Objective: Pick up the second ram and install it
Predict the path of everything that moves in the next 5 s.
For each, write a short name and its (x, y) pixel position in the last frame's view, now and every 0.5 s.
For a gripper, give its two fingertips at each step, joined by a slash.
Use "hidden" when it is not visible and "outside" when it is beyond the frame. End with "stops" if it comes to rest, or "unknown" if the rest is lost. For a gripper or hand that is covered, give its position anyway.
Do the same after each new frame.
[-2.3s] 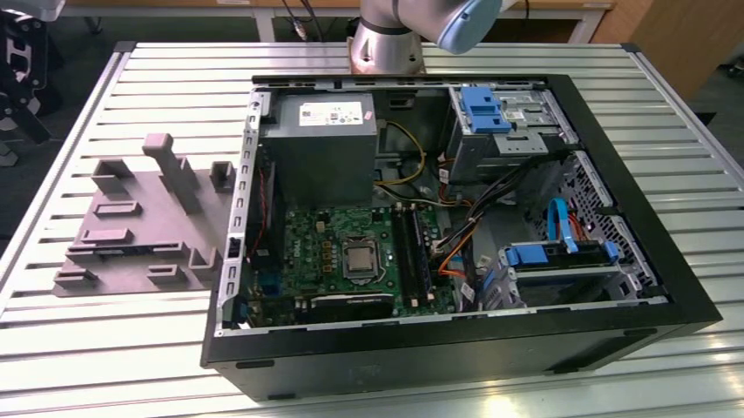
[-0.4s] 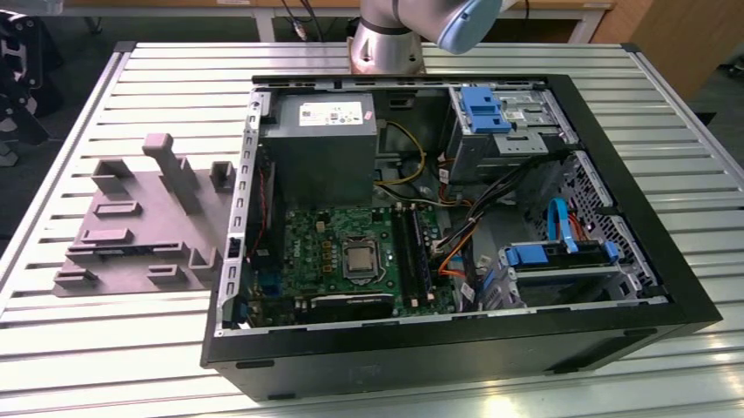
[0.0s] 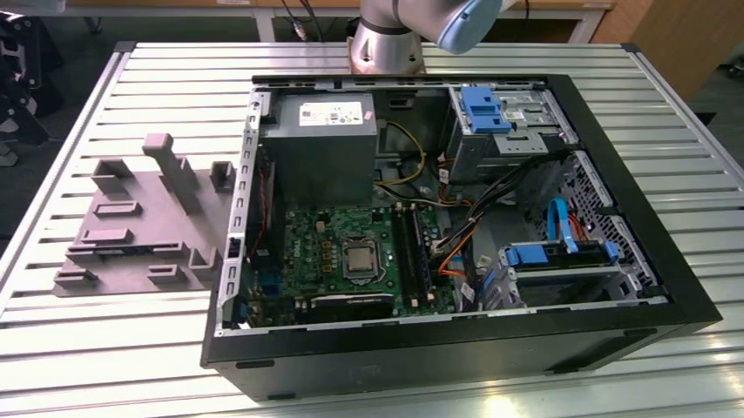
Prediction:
gripper: (44, 151)/(44, 151) (45, 152)/(44, 152) (44, 153)/(44, 153) (44, 153)/(44, 153) (44, 153)/(44, 153) (48, 148)/(41, 159) (49, 145)/(39, 161) (49, 145)/(39, 161) (50, 145)/(39, 161) (51, 143)/(37, 164) (53, 140)/(35, 167)

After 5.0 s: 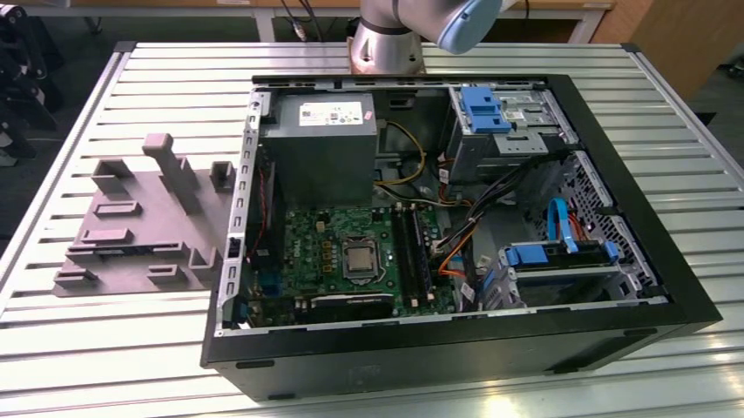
gripper: (53, 140)/(35, 167) (54, 141)/(37, 168) (55, 143)/(38, 170) (59, 147)/(42, 173) (63, 151)/(46, 177) (64, 152)/(47, 178) (64, 153)/(48, 179) (64, 153)/(48, 179) (67, 157)/(51, 183) (72, 163)/(57, 188) (76, 169)/(62, 195)

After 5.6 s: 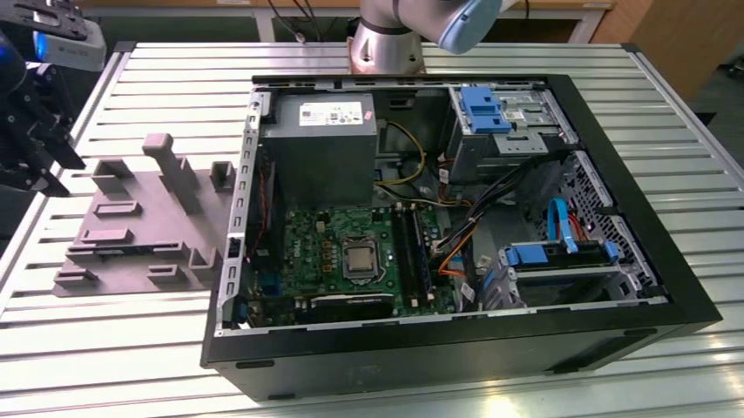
gripper: (80, 177)/(66, 202) (84, 180)/(71, 206) (87, 183)/(75, 209) (92, 187)/(79, 213) (92, 188)/(80, 213) (95, 191)/(83, 216) (99, 196)/(87, 221) (102, 201)/(91, 225) (103, 202)/(92, 227) stops

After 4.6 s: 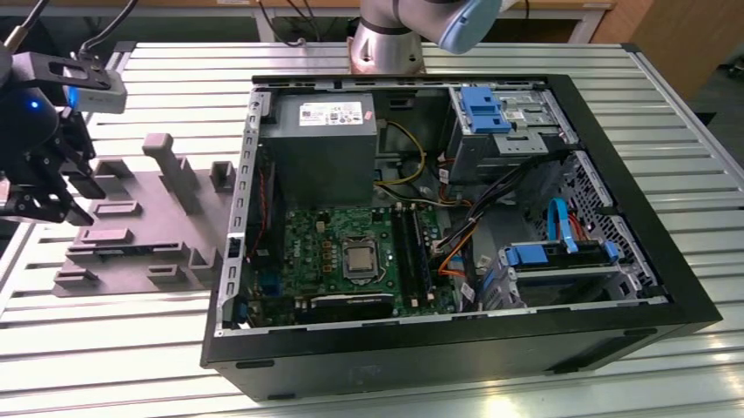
gripper: (101, 205)/(90, 229) (102, 209)/(93, 233) (106, 213)/(96, 237) (109, 217)/(100, 241) (111, 219)/(102, 243) (113, 220)/(104, 244) (116, 224)/(108, 248) (119, 227)/(111, 251) (122, 230)/(114, 254) stops

